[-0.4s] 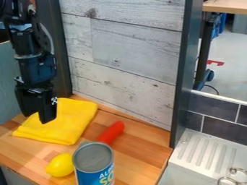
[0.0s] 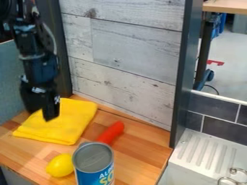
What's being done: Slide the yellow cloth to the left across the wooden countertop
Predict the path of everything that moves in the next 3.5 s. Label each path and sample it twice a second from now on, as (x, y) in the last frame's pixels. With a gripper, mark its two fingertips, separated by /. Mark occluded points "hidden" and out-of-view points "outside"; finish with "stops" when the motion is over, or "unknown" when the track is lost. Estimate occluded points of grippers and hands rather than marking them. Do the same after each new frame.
yellow cloth: (58, 121) (57, 121) (57, 122) (57, 122) (46, 127) (34, 133) (21, 139) (27, 137)
black robot gripper: (32, 112)/(49, 120) (38, 117)/(54, 125) (44, 122)/(59, 130) (50, 127)/(64, 135) (39, 134)/(53, 140) (24, 140)/(39, 145) (8, 147)/(24, 150) (9, 123)/(28, 128)

